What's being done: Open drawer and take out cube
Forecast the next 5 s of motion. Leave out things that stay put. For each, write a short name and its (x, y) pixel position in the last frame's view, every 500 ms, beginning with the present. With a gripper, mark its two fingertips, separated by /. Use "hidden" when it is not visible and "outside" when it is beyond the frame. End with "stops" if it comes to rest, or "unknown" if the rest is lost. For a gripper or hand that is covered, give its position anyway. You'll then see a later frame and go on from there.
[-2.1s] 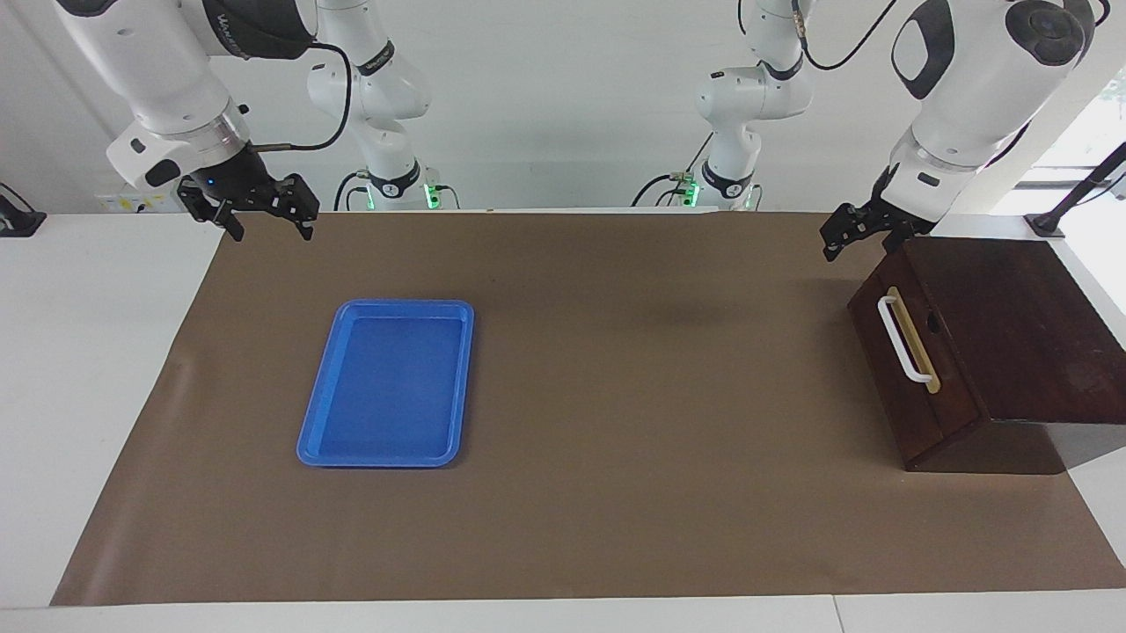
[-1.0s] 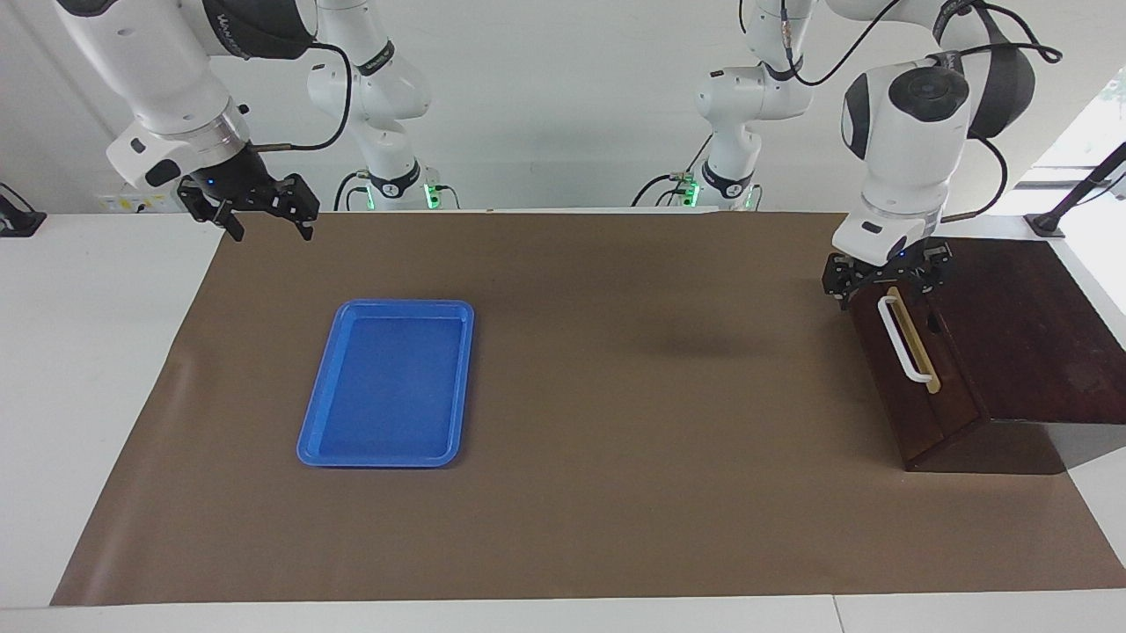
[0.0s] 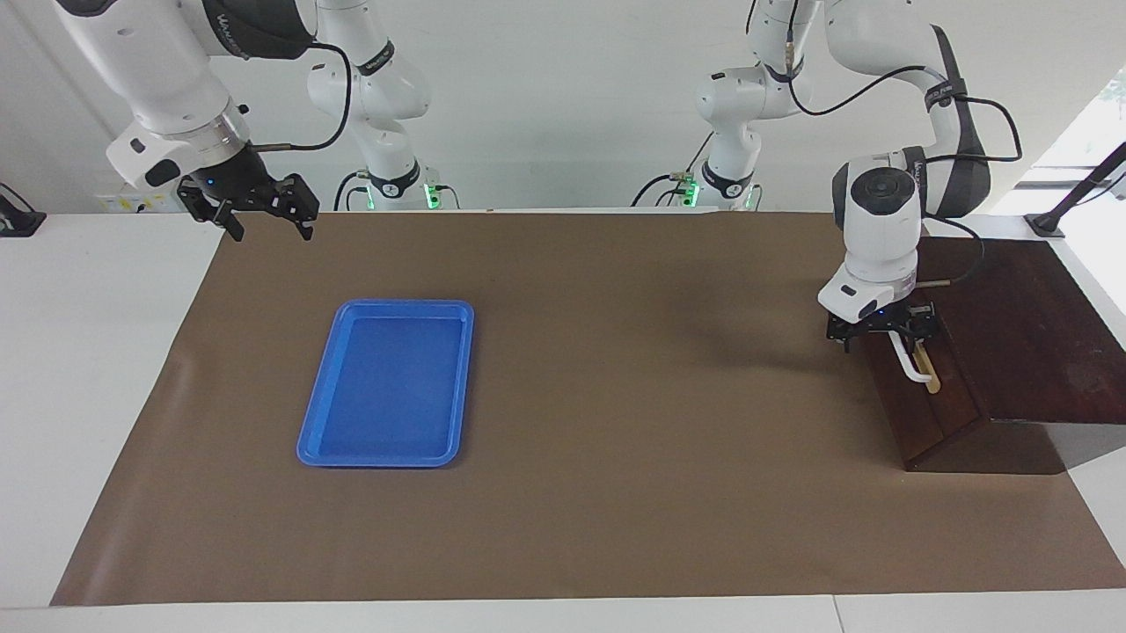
wooden drawer with white handle: (964, 343) (961, 343) (931, 344) (896, 343) stops
robot's left gripper: (851, 349)/(910, 348) (847, 348)/(905, 348) (803, 352)/(859, 353) (771, 351)/(826, 350) (770, 350)/(825, 348) (762, 338)/(819, 334) (839, 307)/(897, 293) (882, 306)/(929, 280) (918, 314)/(917, 269) (928, 320)/(901, 280) (916, 322)/(891, 284)

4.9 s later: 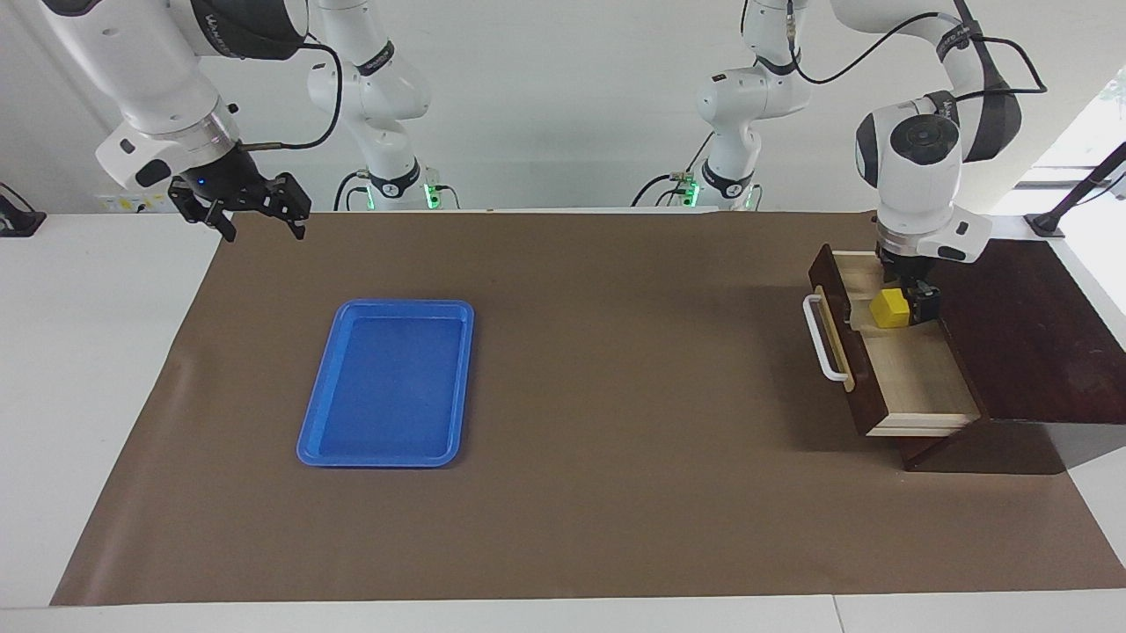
yellow cube: (892, 308) (888, 310) (895, 307) (900, 280) (828, 266) (745, 268) (648, 262) (634, 273) (621, 286) (605, 297) (588, 307)
robot's left gripper: (918, 320)/(892, 282) (903, 328)/(879, 291) (902, 323)/(887, 302) (928, 300)/(908, 278) (834, 288)/(818, 264) (751, 292)/(736, 267) (638, 283)/(629, 260) (634, 292)/(621, 268) (621, 333)/(605, 310) (597, 326)/(581, 304) (594, 330)/(578, 308)
robot's right gripper: (234, 236)/(299, 234) (234, 236)/(299, 234) (234, 237)/(299, 235) (234, 237)/(299, 235) (236, 240)/(300, 238) (275, 253)/(331, 257) (364, 273)/(407, 291) (445, 286)/(476, 316) (462, 282)/(493, 313) (469, 282)/(498, 313) (490, 292)/(516, 325)

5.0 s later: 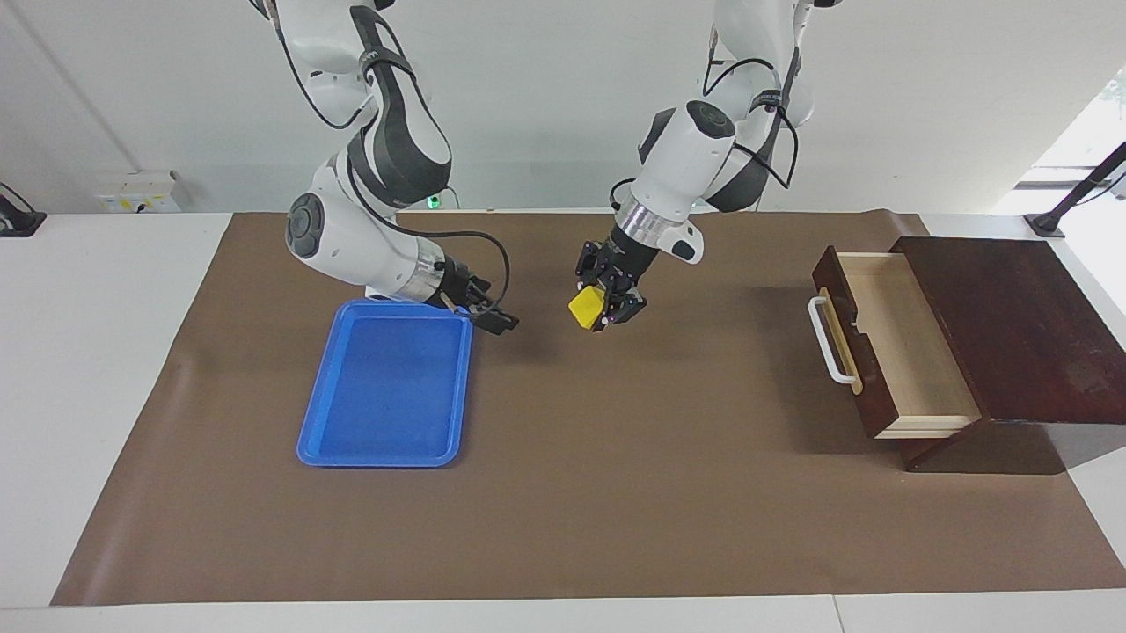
robot's right gripper: (488, 290)/(514, 323) (526, 308)/(554, 343) (538, 306)/(568, 340) (551, 300)/(581, 334) (549, 293)/(580, 327) (547, 294)/(577, 327) (552, 296)/(577, 326) (557, 299)/(579, 326) stops

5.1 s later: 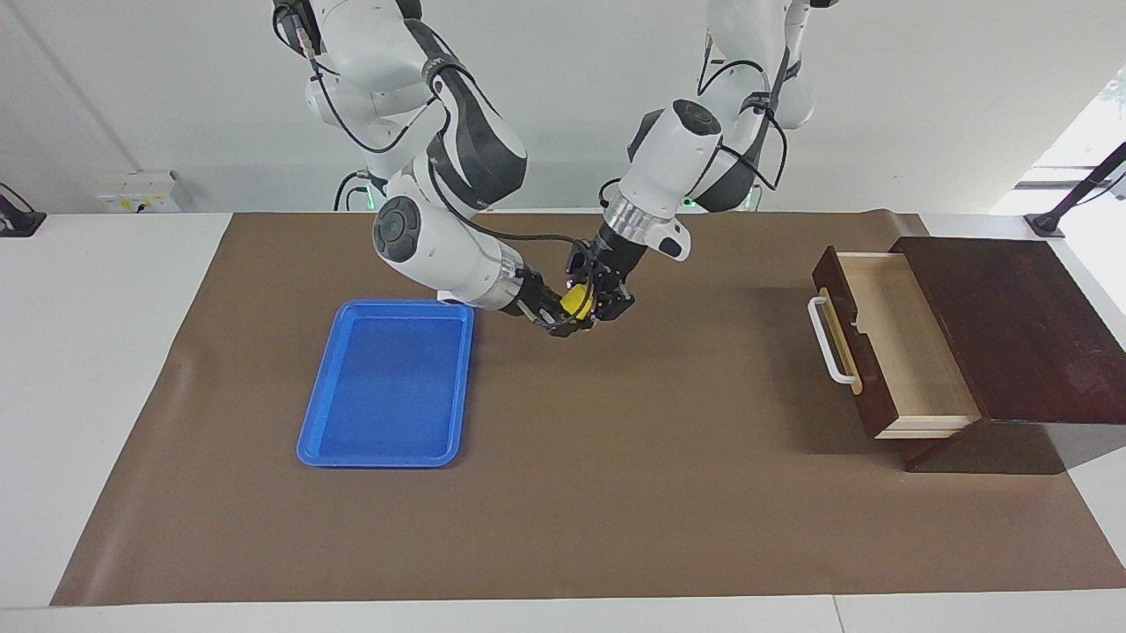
yellow cube: (579, 304) (579, 308) (561, 319) (504, 347) (433, 367) (401, 351) (404, 345) (396, 352) stops
wooden drawer with white handle: (896, 345) (896, 345) (896, 345) (896, 345) (896, 345) (896, 345) (896, 345) (896, 345) (911, 344) (947, 343) (960, 343)
robot's left gripper: (584, 328)/(568, 306) (591, 332)/(568, 300) (606, 336)/(580, 299) (714, 350)/(681, 312) (825, 319)/(815, 279) (807, 260)/(847, 239) (803, 269)/(852, 257) (803, 350)/(809, 309) (860, 358)/(855, 315) (905, 355)/(896, 311) (927, 351)/(915, 308)
robot's right gripper: (560, 305)/(577, 326) (558, 306)/(575, 327) (552, 310)/(568, 331) (485, 341)/(489, 368) (420, 360)/(418, 388) (387, 349)/(388, 371) (391, 342)/(393, 362) (384, 349)/(384, 369) (387, 352)/(386, 372) (388, 351)/(386, 373) (384, 343)/(381, 379)

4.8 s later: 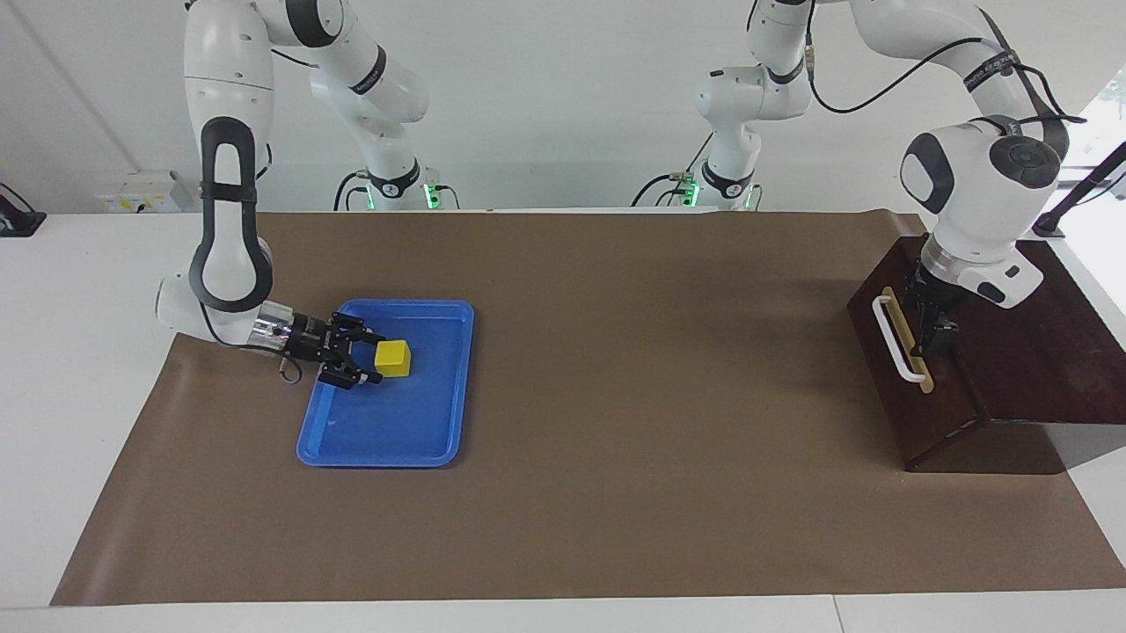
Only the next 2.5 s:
robot's left gripper: (919, 353)/(908, 309) (926, 351)/(915, 308) (897, 329)/(899, 285) (855, 276)/(897, 251) (831, 256)/(883, 246) (844, 253)/(897, 244)
robot's right gripper: (385, 345)/(383, 378) (382, 343)/(381, 377) (368, 311)/(387, 340) (303, 282)/(350, 294) (253, 246)/(319, 242) (239, 245)/(306, 239)

